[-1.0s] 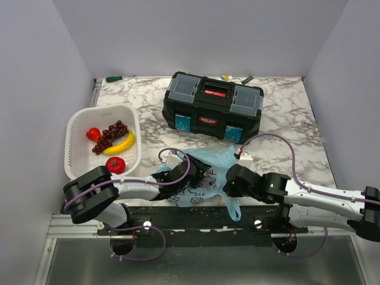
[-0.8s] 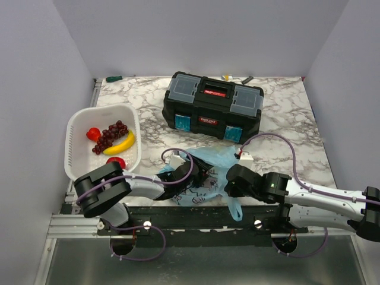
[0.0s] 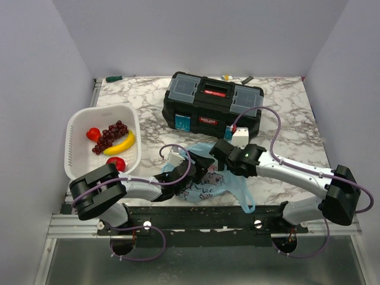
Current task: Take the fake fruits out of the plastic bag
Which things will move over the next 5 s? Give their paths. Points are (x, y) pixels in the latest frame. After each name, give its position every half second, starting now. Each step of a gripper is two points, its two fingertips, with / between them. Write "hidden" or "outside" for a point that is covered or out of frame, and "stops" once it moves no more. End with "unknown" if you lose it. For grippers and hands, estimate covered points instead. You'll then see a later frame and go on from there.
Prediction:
light blue plastic bag: (207, 175) (207, 173) (206, 176) (206, 177) (209, 179) (216, 179) (224, 178) (225, 175) (215, 177) (212, 180) (212, 180)
robot's left gripper: (207, 169)/(213, 160) (205, 172)/(212, 162) (211, 172)/(220, 162) (217, 172)/(224, 162) (222, 170)/(223, 168) (219, 163)/(221, 161) (216, 167)/(218, 165) (216, 168)/(220, 167) (216, 170)/(222, 167) (213, 173)/(221, 166) (213, 171)/(222, 163)
robot's right gripper: (225, 163)/(247, 164) (224, 166)/(224, 166) (217, 177)/(217, 177) (199, 173)/(199, 173) (215, 179)/(215, 179) (239, 187)/(246, 188) (235, 172)/(257, 176) (239, 160)/(256, 163) (224, 169)/(224, 169) (219, 172)/(219, 172) (219, 172)/(219, 172)

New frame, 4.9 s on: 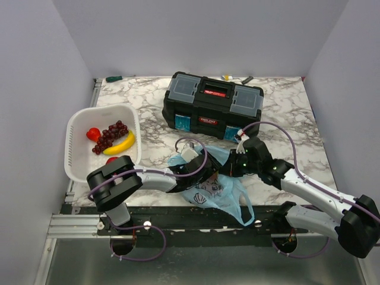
yellow fake lemon: hidden hidden (216, 172) (216, 166) (211, 162) (152, 139) (120, 142) (119, 156) (122, 154) (125, 153) (128, 156)
robot's left gripper: (212, 172)/(222, 164) (219, 169)/(227, 163) (209, 171)/(218, 166) (214, 164)/(222, 163) (212, 159)/(215, 164) (145, 137)/(157, 136) (108, 145)/(118, 136) (110, 159)/(117, 148) (113, 162)/(122, 143) (112, 149)/(125, 133) (143, 123)/(162, 126)
robot's right gripper: (219, 171)/(219, 171) (224, 173)/(224, 173) (233, 177)/(233, 177) (236, 177)/(236, 177) (237, 174)/(237, 174) (227, 166)/(228, 167) (229, 157)/(244, 157) (234, 152)/(250, 154) (235, 153)/(251, 154) (236, 152)/(253, 154) (246, 142)/(265, 144)

